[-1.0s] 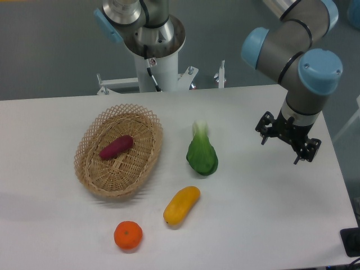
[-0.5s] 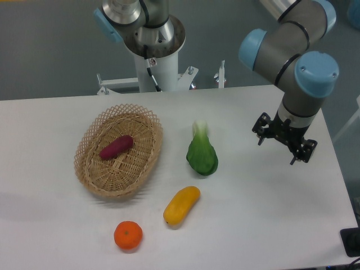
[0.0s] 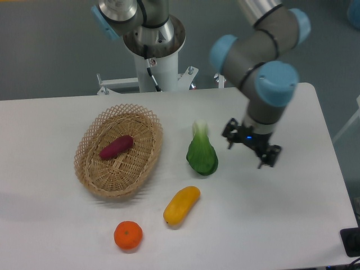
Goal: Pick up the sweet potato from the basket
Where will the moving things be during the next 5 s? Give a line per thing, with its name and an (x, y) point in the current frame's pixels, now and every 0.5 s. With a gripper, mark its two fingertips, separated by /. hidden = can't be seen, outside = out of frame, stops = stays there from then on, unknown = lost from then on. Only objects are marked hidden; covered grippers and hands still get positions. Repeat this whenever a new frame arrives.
purple sweet potato: (116, 147) (116, 147) (116, 147) (116, 147) (116, 147) (117, 147) (141, 150) (171, 154) (206, 154) (247, 144) (265, 145)
gripper: (263, 166)/(235, 148) (197, 163)/(174, 143) (146, 160)/(127, 139) (122, 152)/(105, 130) (117, 158)/(100, 138) (115, 152)/(110, 148) (123, 152)/(119, 149) (159, 158)/(154, 156) (212, 156)/(206, 154) (254, 142)/(250, 141) (271, 148)/(266, 146)

